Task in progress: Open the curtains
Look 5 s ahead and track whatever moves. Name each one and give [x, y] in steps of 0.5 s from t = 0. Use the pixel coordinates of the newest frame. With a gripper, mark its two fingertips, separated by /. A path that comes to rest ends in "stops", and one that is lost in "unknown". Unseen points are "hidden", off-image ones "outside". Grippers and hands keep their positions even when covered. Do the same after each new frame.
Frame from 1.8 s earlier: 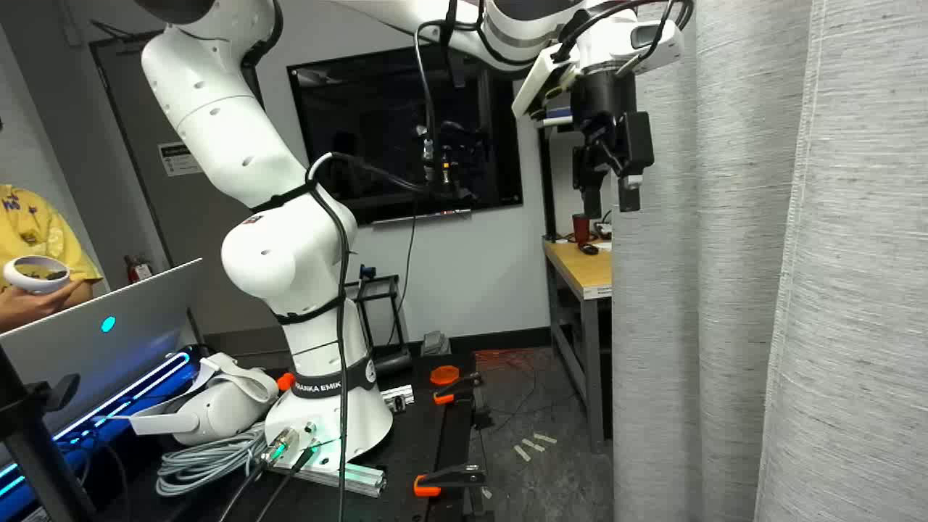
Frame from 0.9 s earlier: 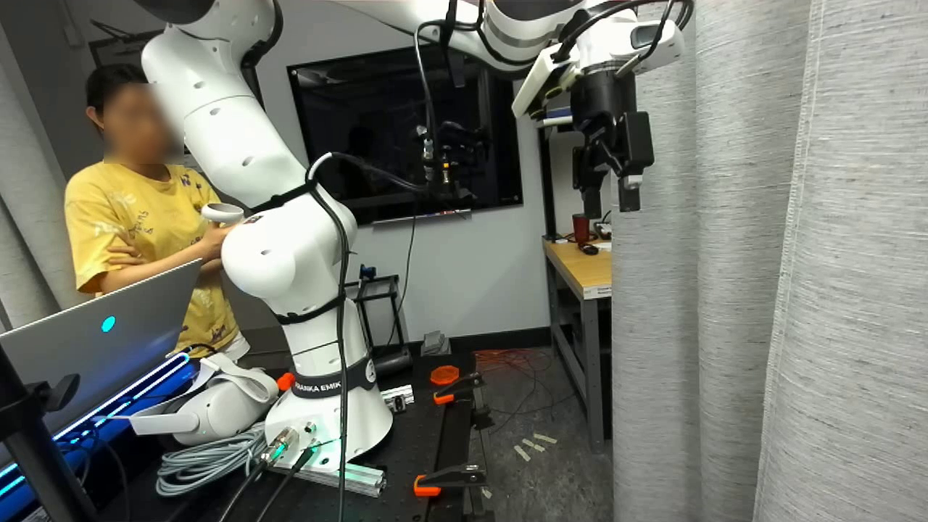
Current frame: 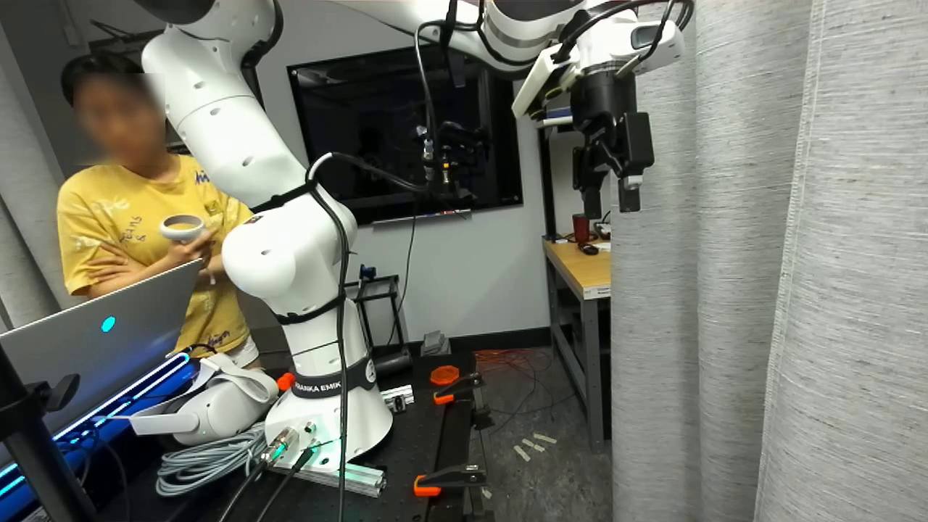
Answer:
gripper: [630, 210]/[596, 219] [630, 210]/[596, 219] [630, 210]/[596, 219] [630, 210]/[596, 219] [630, 210]/[596, 219] [630, 210]/[596, 219] [630, 210]/[596, 219] [630, 210]/[595, 219] [630, 200]/[593, 207] [608, 183]/[569, 188] [620, 140]/[579, 155]

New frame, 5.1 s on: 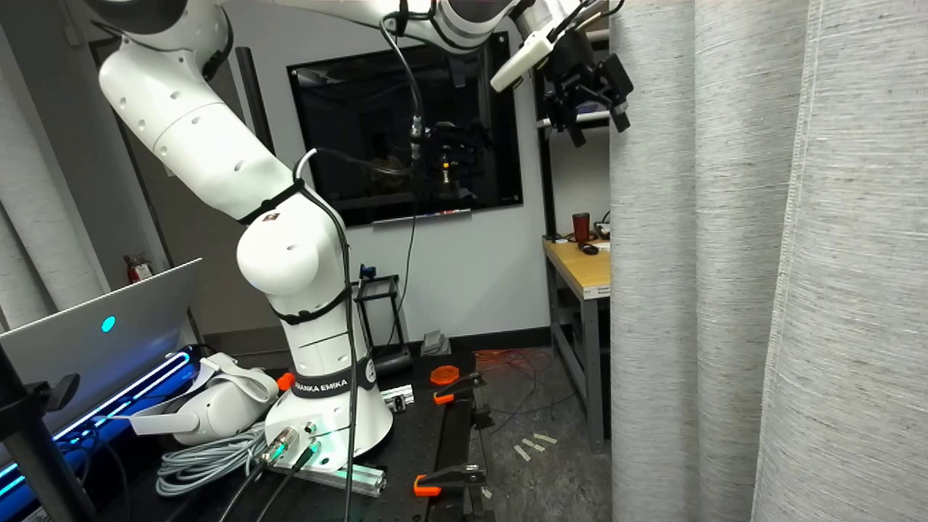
grey curtain: [770, 261] [770, 261] [771, 261] [772, 261] [773, 261] [776, 261] [783, 261] [797, 261] [837, 264] [902, 276] hidden
gripper: [623, 129]/[583, 145] [633, 78]/[600, 96] [649, 28]/[617, 52] [656, 7]/[627, 34] outside/[631, 17] outside outside outside outside outside outside

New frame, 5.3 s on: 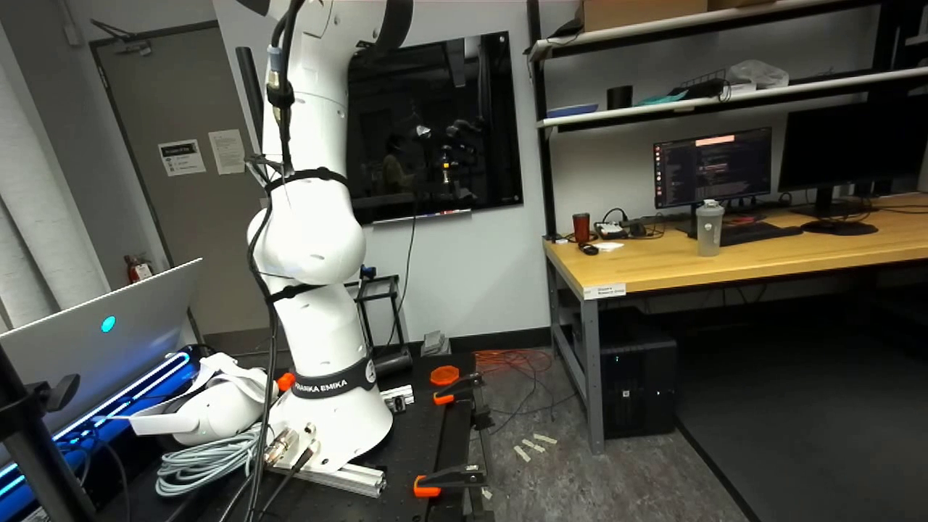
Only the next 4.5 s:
grey curtain: hidden hidden hidden [882, 292] [879, 292] [876, 282] [835, 268] stops
gripper: outside outside outside outside outside outside [818, 76]/[745, 102] [644, 92]/[599, 116] [625, 102]/[583, 124] [625, 102]/[583, 123]

